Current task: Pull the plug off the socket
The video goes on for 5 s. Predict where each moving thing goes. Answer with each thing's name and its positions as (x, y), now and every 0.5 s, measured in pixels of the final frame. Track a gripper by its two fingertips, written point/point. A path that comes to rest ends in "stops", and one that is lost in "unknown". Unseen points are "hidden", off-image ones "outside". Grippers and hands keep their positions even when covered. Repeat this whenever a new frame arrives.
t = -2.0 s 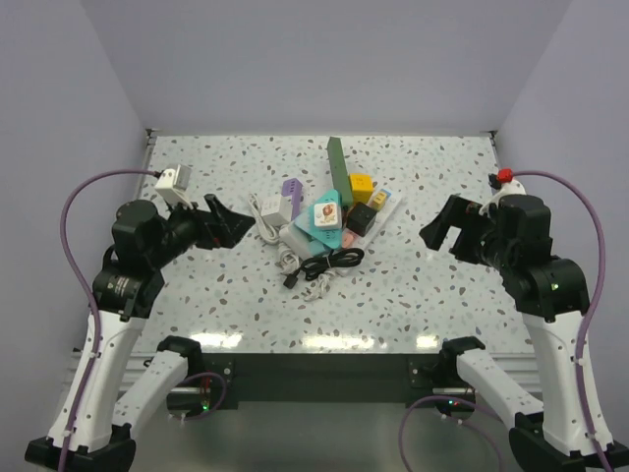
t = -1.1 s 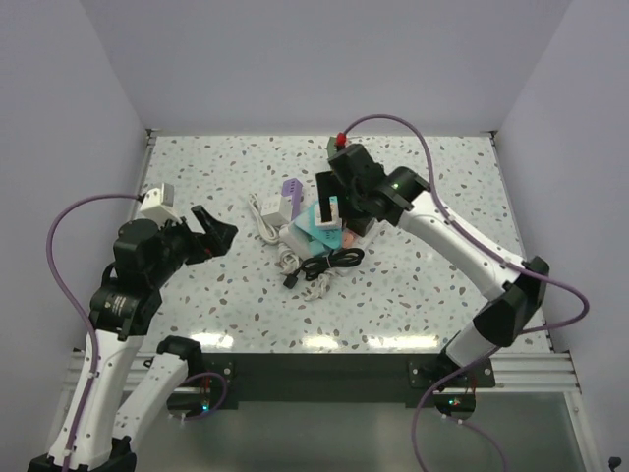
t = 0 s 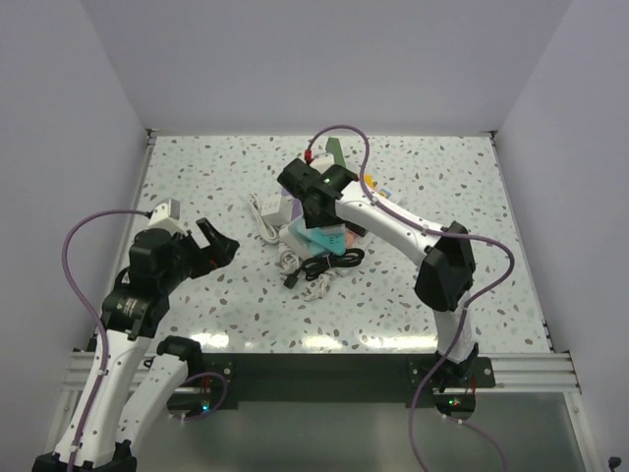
teal triangular socket: (322, 233) (319, 239) (316, 257) (316, 255) (322, 252) (331, 248) (299, 218) (237, 209) (180, 234) (171, 260) (167, 265)
white cube plug with sticker: (331, 222) (334, 233) (333, 254) (332, 255) (339, 253) (350, 247) hidden hidden (474, 245) (479, 262) (464, 279)
robot's left gripper: (208, 254)/(237, 243) (249, 240)/(272, 240) (291, 253)/(306, 263) (313, 266)/(318, 268) (318, 262)/(325, 263) (326, 247)/(332, 248) (300, 228)/(310, 226) (195, 193)/(205, 186) (163, 236)/(173, 229) (164, 260)/(175, 253) (148, 265)/(177, 245)
robot's right gripper: (322, 221)/(344, 217) (326, 235)/(348, 227) (321, 260)/(339, 248) (326, 265)/(343, 252) (333, 263)/(352, 251) (344, 249)/(365, 241) (350, 236)/(374, 230) (448, 232)/(472, 237) (466, 242)/(486, 250) (475, 259)/(498, 272) (467, 246)/(497, 266)

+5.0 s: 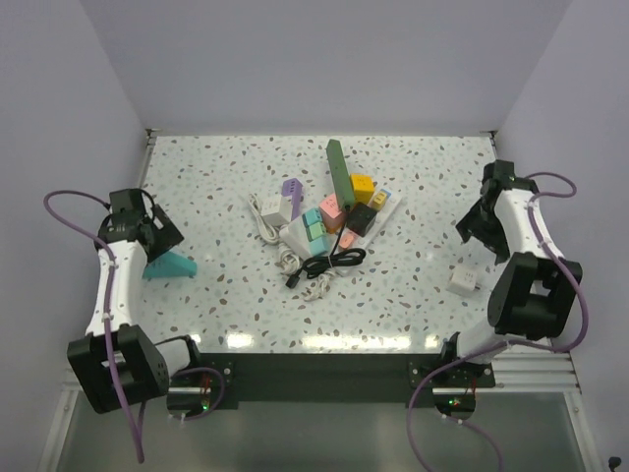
green power strip: (339, 172) (339, 172) (339, 172) (336, 172) (328, 171) (309, 176) hidden hidden (293, 242) (301, 241) (303, 242)
yellow cube plug: (361, 187) (361, 187) (361, 187) (361, 187) hidden hidden (322, 220) (321, 221) (312, 239) (320, 260) (320, 266)
robot's left gripper: (147, 263)/(176, 243) (163, 241)/(193, 221) (207, 228)/(233, 216) (216, 231)/(240, 218) (235, 211)/(260, 198) (259, 191)/(288, 175) (267, 207)/(297, 188) (287, 212)/(304, 201) (286, 223)/(298, 216) (304, 237)/(314, 234) (304, 238)/(314, 236)
robot's right gripper: (468, 242)/(497, 263) (411, 214)/(444, 227) (353, 186)/(382, 188) (333, 198)/(356, 197) (341, 200)/(350, 200) (325, 219)/(335, 214) (310, 249)/(319, 243) (306, 251)/(316, 245) (298, 261)/(335, 243) (323, 255)/(355, 244) (308, 273)/(335, 260)

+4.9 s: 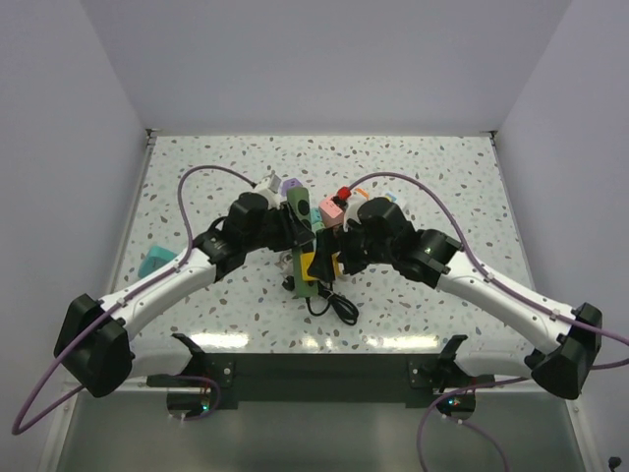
teal triangular socket: (160, 262) (160, 262) (160, 262) (160, 262) (162, 262) (168, 266) (168, 266) (151, 270) (142, 274) (130, 275) (124, 274)
white cube plug with sticker: hidden hidden hidden (463, 280) (463, 280) (463, 280) (463, 280) (472, 286) (475, 288) (475, 288) hidden
green power strip: (303, 242) (304, 241) (311, 242) (282, 242) (252, 247) (213, 243) (185, 265) (171, 273) (169, 271) stops
yellow cube plug: (319, 265) (322, 266) (328, 268) (345, 266) (374, 255) (438, 246) (437, 257) (452, 259) (437, 246) (433, 243) (432, 243)
robot's left gripper: (305, 237)/(315, 235) (306, 235)/(315, 233) (311, 235)/(320, 234) (304, 232)/(313, 229) (253, 236)/(265, 234) (194, 229)/(207, 225) (171, 252)/(184, 248) (154, 262)/(172, 257) (150, 245)/(185, 232) (213, 217)/(245, 209) (239, 234)/(266, 228)
robot's right gripper: (308, 272)/(336, 259) (313, 271)/(342, 259) (309, 273)/(328, 267) (315, 271)/(333, 261) (358, 260)/(380, 251) (424, 246)/(447, 252) (427, 260)/(448, 269) (444, 257)/(470, 273) (449, 228)/(479, 249) (378, 204)/(411, 216) (354, 196)/(384, 211)

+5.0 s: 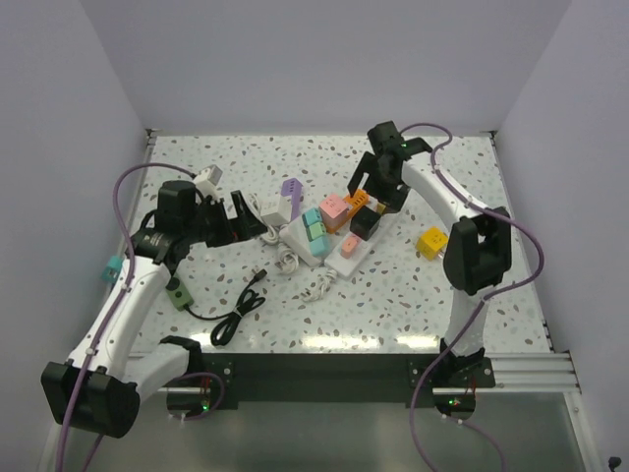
long white power strip: (367, 234) (368, 236) (372, 264) (374, 282) (375, 286) (375, 286) (375, 288) (366, 288) (360, 292) (351, 298) (345, 299)
small yellow plug: (384, 205) hidden hidden hidden (372, 251) (372, 251) hidden hidden hidden (353, 258) (353, 259)
black cube plug: (365, 222) (366, 226) (373, 255) (375, 273) (374, 277) (374, 277) (374, 281) (369, 284) (366, 290) (361, 297) (357, 300)
small pink plug: (349, 245) (352, 248) (371, 284) (381, 305) (381, 310) (379, 310) (382, 314) (378, 321) (374, 328) (370, 334) (365, 337)
robot's left gripper: (239, 234)/(266, 228) (245, 234)/(271, 228) (271, 238)/(297, 235) (306, 258)/(334, 257) (302, 250)/(331, 247) (301, 247)/(329, 243) (308, 249)/(336, 246) (325, 253)/(352, 251) (327, 250)/(356, 248) (335, 244)/(357, 240) (340, 246)/(349, 244)
robot's right gripper: (353, 197)/(383, 212) (354, 228)/(376, 237) (364, 256)/(386, 259) (364, 285)/(384, 285) (362, 260)/(394, 257) (367, 255)/(387, 251) (367, 256)/(376, 255) (356, 256)/(365, 255) (356, 262)/(365, 262) (348, 267)/(355, 266) (350, 268)/(358, 267)

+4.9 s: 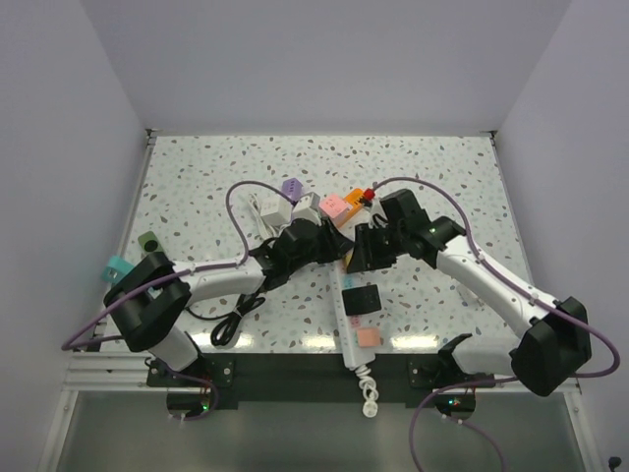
long white power strip: (349, 299) (324, 300) (321, 298) (322, 297) (323, 297) (324, 294) (329, 287) (335, 275) (333, 271) (312, 258) (314, 252)
small yellow plug: (353, 259) hidden (425, 268) (432, 268) (436, 267) hidden hidden hidden hidden (436, 267) hidden
black cube plug: (361, 300) (335, 299) (333, 302) (334, 302) (335, 302) (338, 299) (340, 293) (342, 279) (356, 274) (417, 262) (434, 272)
small pink plug: (369, 337) (343, 336) (337, 339) (337, 339) (336, 339) (339, 336) (342, 329) (343, 314) (348, 309) (330, 295) (332, 289)
robot's left gripper: (343, 245)/(352, 244) (316, 250)/(324, 247) (321, 244)/(330, 243) (321, 244)/(330, 243) (327, 244)/(336, 244) (329, 241)/(338, 240) (330, 235)/(342, 234) (336, 257)/(344, 257) (322, 246)/(331, 245) (310, 239)/(319, 238) (313, 230)/(323, 230)
robot's right gripper: (349, 269)/(357, 267) (387, 242)/(396, 243) (419, 271)/(428, 274) (405, 253)/(438, 265) (354, 274)/(381, 274) (331, 298)/(353, 291) (331, 303)/(348, 299) (331, 288)/(350, 283) (349, 280)/(368, 276) (403, 265)/(426, 269) (424, 264)/(457, 274)

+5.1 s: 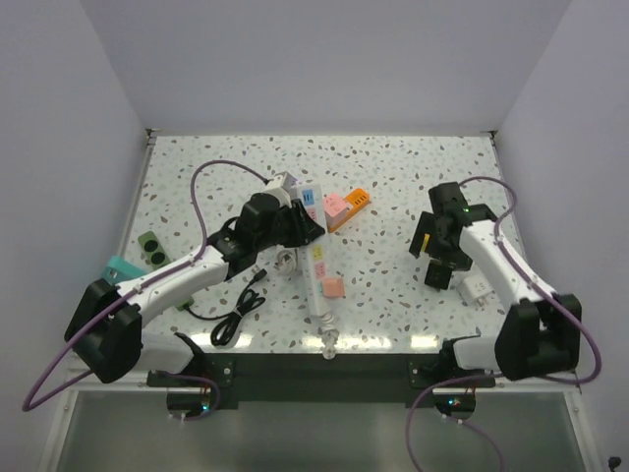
long white power strip: (316, 251) (321, 251) (325, 249) (328, 242) (337, 236) (333, 228) (295, 212) (196, 189) (180, 228) (175, 234) (174, 234)
black cube plug: (438, 275) (438, 275) (438, 275) (438, 275) (438, 275) (438, 275) (438, 275) (442, 276) (450, 279) stops
small pink plug: (333, 287) (337, 289) (340, 287) (342, 281) (350, 276) (357, 272) hidden (423, 265) (430, 262) stops
robot's left gripper: (314, 231)/(323, 230) (322, 231)/(331, 231) (326, 230)/(335, 229) (325, 240)/(341, 238) (333, 249)/(341, 249) (321, 239)/(330, 238) (306, 217)/(316, 216) (178, 198)/(189, 192) (175, 231)/(186, 228) (164, 229)/(198, 218) (261, 221)/(294, 222)
robot's right gripper: (418, 256)/(453, 268) (356, 283)/(381, 278) (336, 296)/(346, 292) (336, 290)/(343, 287) (340, 287)/(348, 285) (367, 277)/(376, 275) (410, 267)/(420, 268) (419, 267)/(428, 269) (416, 253)/(444, 263) (377, 229)/(410, 235) (376, 243)/(409, 250)

